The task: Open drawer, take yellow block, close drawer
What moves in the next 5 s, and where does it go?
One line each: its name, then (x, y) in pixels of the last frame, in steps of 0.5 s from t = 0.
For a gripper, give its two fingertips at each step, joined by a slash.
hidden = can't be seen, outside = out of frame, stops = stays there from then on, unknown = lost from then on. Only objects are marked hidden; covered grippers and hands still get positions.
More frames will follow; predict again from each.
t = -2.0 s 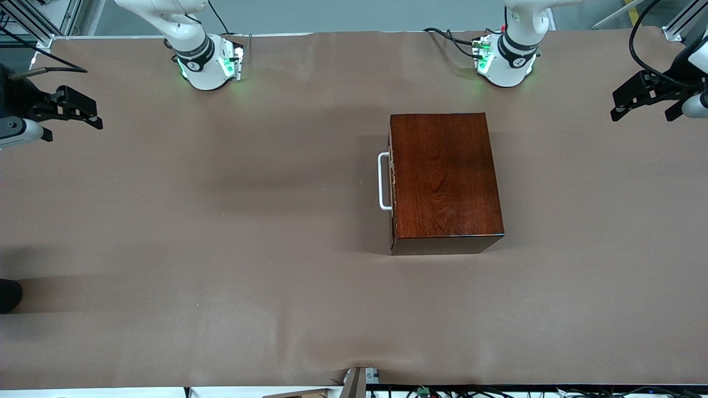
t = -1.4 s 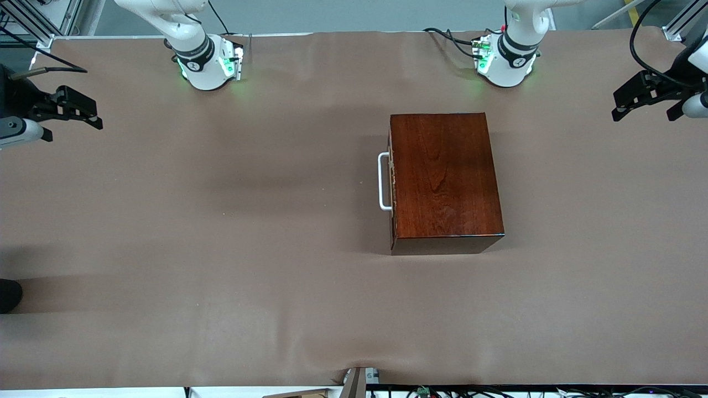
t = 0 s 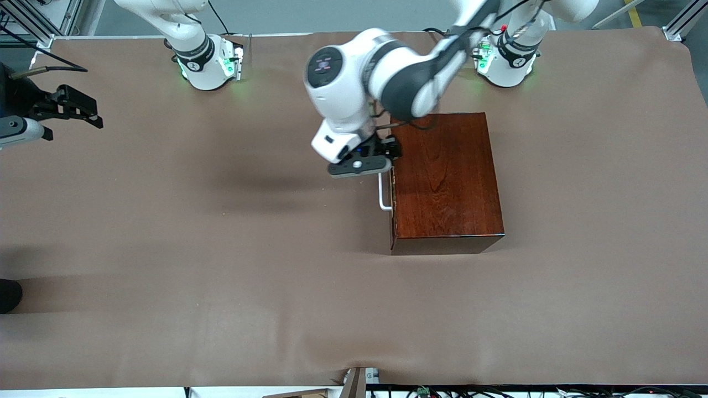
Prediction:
wooden drawer with white handle: (434, 181) (434, 181) (434, 181) (433, 181) (424, 182) (413, 182) (402, 182) (392, 182) stops
robot's left gripper: (356, 167)/(391, 162) (348, 174)/(379, 169) (357, 182)/(385, 178) (354, 186)/(382, 182) (342, 191)/(371, 184) (327, 193)/(357, 184) (321, 193)/(351, 184) (308, 193)/(338, 184) (303, 192)/(333, 184) (301, 191)/(331, 183) (310, 188)/(344, 181)
robot's right gripper: (55, 136)/(101, 124) (55, 136)/(101, 124) (55, 136)/(101, 124) (55, 136)/(101, 124) (55, 136)/(101, 124) (55, 136)/(101, 124) (56, 136)/(102, 124) (56, 136)/(102, 125) (56, 137)/(102, 125) (63, 145)/(108, 135) (114, 146)/(157, 149)

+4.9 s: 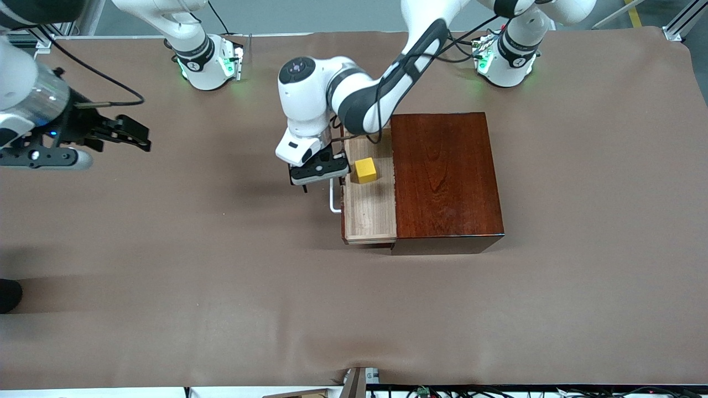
robot's left gripper: (306, 190)/(338, 183) (360, 181)/(399, 169) (447, 178)/(491, 164) (535, 156)/(585, 147) (569, 153)/(618, 144) (578, 152)/(626, 147) (577, 143)/(626, 140) (579, 143)/(628, 139) (584, 142)/(633, 137) stops
robot's right gripper: (103, 147)/(147, 147) (141, 144)/(181, 155) (195, 148)/(230, 165) (240, 150)/(270, 172) (272, 149)/(296, 176) (316, 151)/(333, 181) (339, 149)/(351, 179) (349, 148)/(360, 177) (358, 149)/(368, 177) (362, 147)/(371, 173) (363, 156)/(369, 173)

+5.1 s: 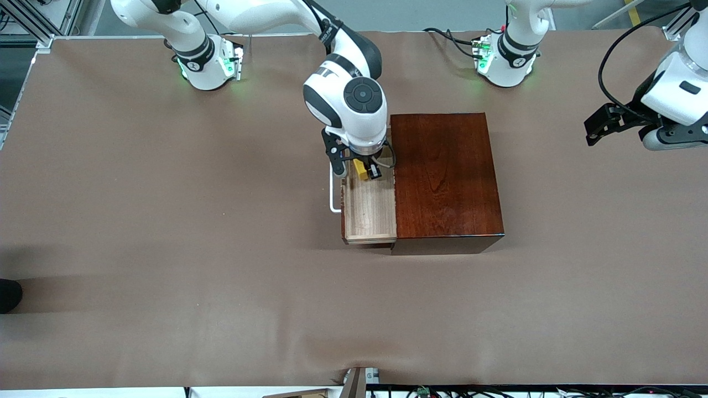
yellow block: (364, 168) (365, 170) (349, 185) (297, 202) (232, 208) (198, 211) (173, 209) (162, 210) (155, 211) stops
robot's left gripper: (590, 142)/(639, 138) (591, 142)/(639, 138) (589, 142)/(637, 138) (582, 141)/(630, 138) (559, 143)/(606, 143) (502, 153)/(547, 154) (439, 157)/(481, 160) (385, 166)/(424, 165) (319, 172)/(353, 164) (290, 182)/(318, 168) (293, 191)/(316, 173)
robot's right gripper: (365, 158)/(371, 174) (368, 160)/(374, 177) (353, 173)/(358, 192) (296, 188)/(306, 206) (223, 201)/(237, 218) (188, 206)/(205, 219) (163, 205)/(182, 214) (148, 205)/(167, 210) (145, 209)/(163, 211) stops

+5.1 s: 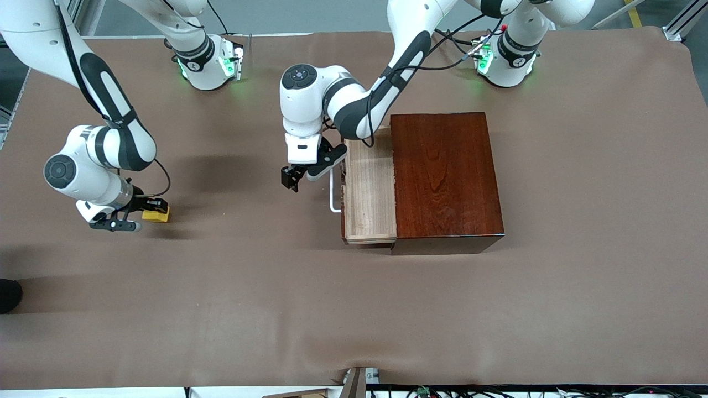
wooden drawer with white handle: (386, 184) (392, 183) (410, 182) (425, 182) (432, 181) stops
robot's left gripper: (295, 189)/(318, 171) (311, 189)/(332, 169) (333, 192)/(352, 170) (350, 194)/(367, 169) (358, 194)/(374, 169) (357, 197)/(374, 172) (352, 197)/(380, 176) (416, 204)/(455, 186) (518, 187)/(565, 178) (582, 179)/(631, 173) (599, 160)/(649, 158)
robot's right gripper: (147, 209)/(163, 210) (144, 209)/(163, 211) (136, 208)/(164, 210) (127, 205)/(158, 205) (109, 194)/(143, 193) (88, 177)/(127, 175) (63, 153)/(106, 150) (82, 128)/(127, 120) (73, 128)/(119, 121) (51, 128)/(98, 124) (21, 131)/(70, 130)

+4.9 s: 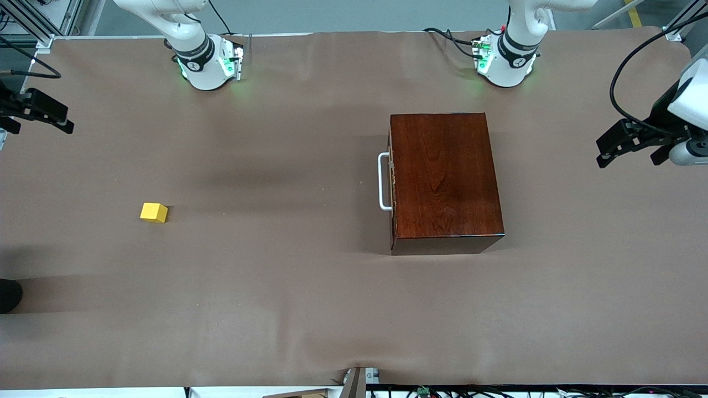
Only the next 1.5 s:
robot's left gripper: (601, 165)/(652, 162) (581, 147)/(630, 146) (591, 130)/(641, 128) (592, 130)/(641, 129)

